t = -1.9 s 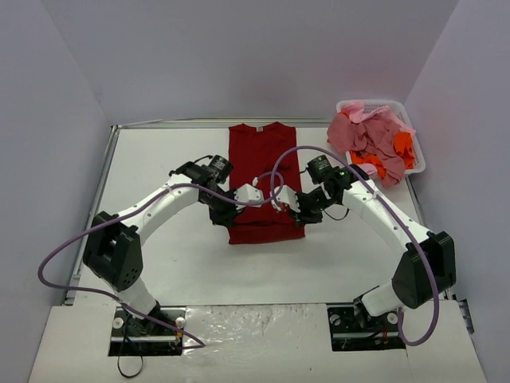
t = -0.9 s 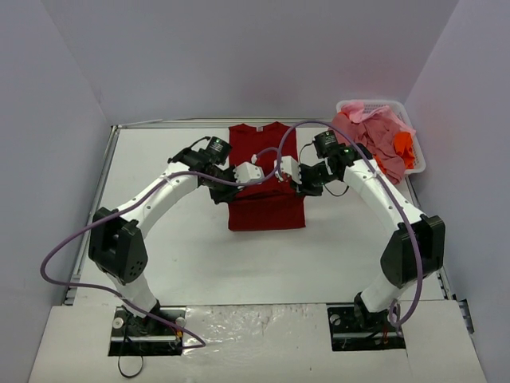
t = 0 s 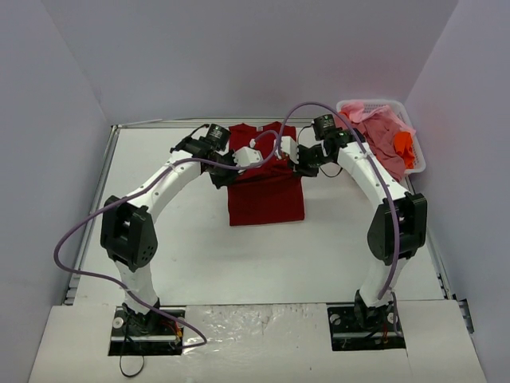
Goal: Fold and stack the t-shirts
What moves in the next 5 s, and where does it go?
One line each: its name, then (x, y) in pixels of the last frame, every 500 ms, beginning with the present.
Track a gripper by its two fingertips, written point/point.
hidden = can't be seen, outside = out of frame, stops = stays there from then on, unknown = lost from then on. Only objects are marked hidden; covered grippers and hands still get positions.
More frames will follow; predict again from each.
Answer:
left gripper: (226, 187)/(229, 185) (226, 184)/(229, 183) (226, 180)/(229, 179) (228, 179)/(231, 177) (227, 177)/(233, 174) (223, 179)/(244, 169) (214, 207)/(235, 197) (226, 237)/(251, 229) (227, 237)/(253, 229) (227, 233)/(247, 226) (225, 230)/(236, 225)
right gripper: (299, 176)/(296, 174) (297, 175)/(295, 172) (296, 172)/(294, 169) (296, 171)/(294, 168) (298, 170)/(293, 167) (307, 172)/(290, 162) (312, 190)/(297, 175) (319, 220)/(305, 202) (325, 219)/(311, 198) (324, 222)/(310, 200) (325, 227)/(310, 208)

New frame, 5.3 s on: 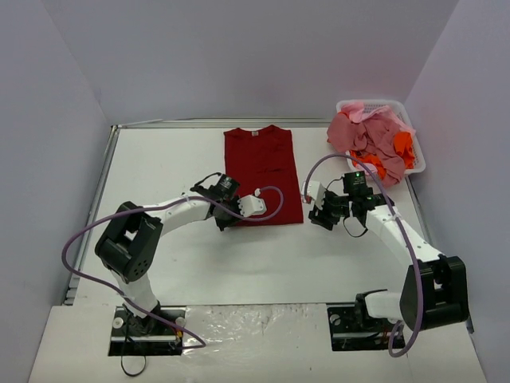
dark red t-shirt: (261, 177) (259, 180) (257, 182) (256, 181) (268, 189) (269, 211) (271, 219) (269, 217) (271, 217) (270, 216) (271, 211)
left gripper: (222, 230)/(230, 225) (222, 231)/(231, 228) (222, 233)/(232, 231) (224, 232)/(229, 231) (226, 235)/(230, 233) (227, 238)/(230, 235) (227, 238)/(230, 235) (225, 228)/(228, 225) (225, 221)/(229, 219) (227, 211)/(230, 209) (230, 195)/(233, 192)
right gripper: (326, 229)/(310, 215) (317, 231)/(301, 221) (307, 233)/(292, 226) (297, 224)/(293, 222) (304, 229)/(301, 227) (312, 240)/(310, 237) (313, 241)/(311, 238) (309, 232)/(307, 228) (311, 221)/(309, 218) (309, 206)/(307, 203) (310, 192)/(307, 189)

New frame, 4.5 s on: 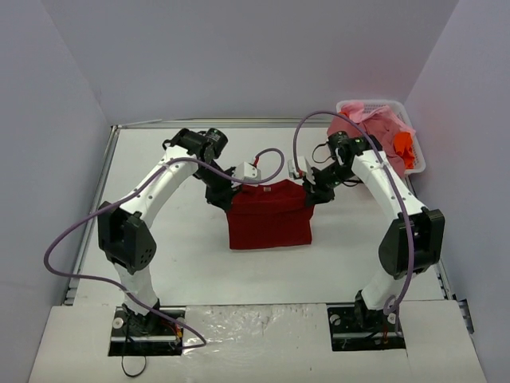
dark red t-shirt: (270, 215) (271, 211) (271, 208) (271, 207) (271, 207) (271, 207) (271, 207) (271, 207) (271, 207) (272, 205) (272, 204)
left gripper: (227, 211)/(230, 208) (230, 194)/(233, 191) (231, 190)/(244, 176) (212, 199)/(232, 178) (192, 206)/(212, 181) (180, 206)/(192, 179) (168, 206)/(172, 176) (158, 205)/(156, 174) (172, 203)/(160, 172) (195, 197)/(185, 157) (206, 206)/(199, 163)
right gripper: (309, 205)/(307, 202) (310, 191)/(307, 188) (311, 188)/(307, 171) (314, 192)/(301, 175) (308, 202)/(287, 188) (286, 217)/(263, 207) (263, 232)/(238, 226) (246, 242)/(220, 238) (237, 240)/(230, 238) (235, 230)/(231, 229) (236, 222)/(232, 221)

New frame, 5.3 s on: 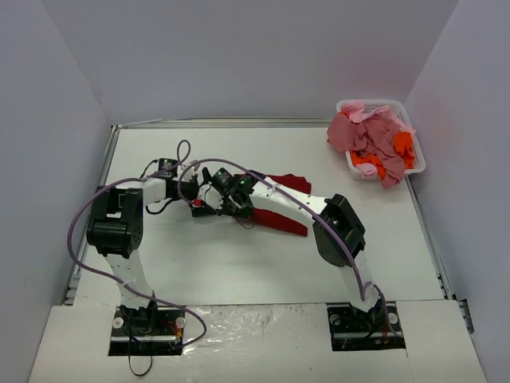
dark red t-shirt: (273, 203) (272, 203) (272, 203) (273, 202) (274, 201) (272, 201) (265, 199) (221, 181) (180, 171) (152, 168) (148, 168)
left gripper: (211, 211)/(206, 168) (221, 210)/(216, 170) (230, 209)/(225, 171) (236, 206)/(233, 174) (240, 199)/(238, 185) (239, 197)/(238, 193) (235, 201)/(234, 198) (191, 182)/(191, 179) (150, 178)/(151, 174) (121, 177)/(123, 175) (109, 175)/(123, 171)
right gripper: (236, 218)/(232, 216) (235, 219)/(231, 218) (235, 220)/(231, 219) (237, 221)/(233, 219) (239, 221)/(234, 219) (257, 219)/(243, 213) (286, 215)/(259, 202) (310, 224)/(287, 203) stops

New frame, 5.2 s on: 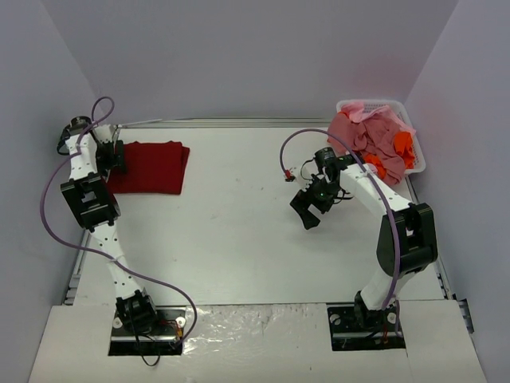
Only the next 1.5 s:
left gripper: (105, 175)/(124, 170) (100, 139)/(98, 105) (121, 188)/(121, 151) (151, 213)/(151, 180)
right gripper: (311, 227)/(291, 203) (311, 227)/(292, 202) (316, 227)/(303, 200) (320, 223)/(310, 194)

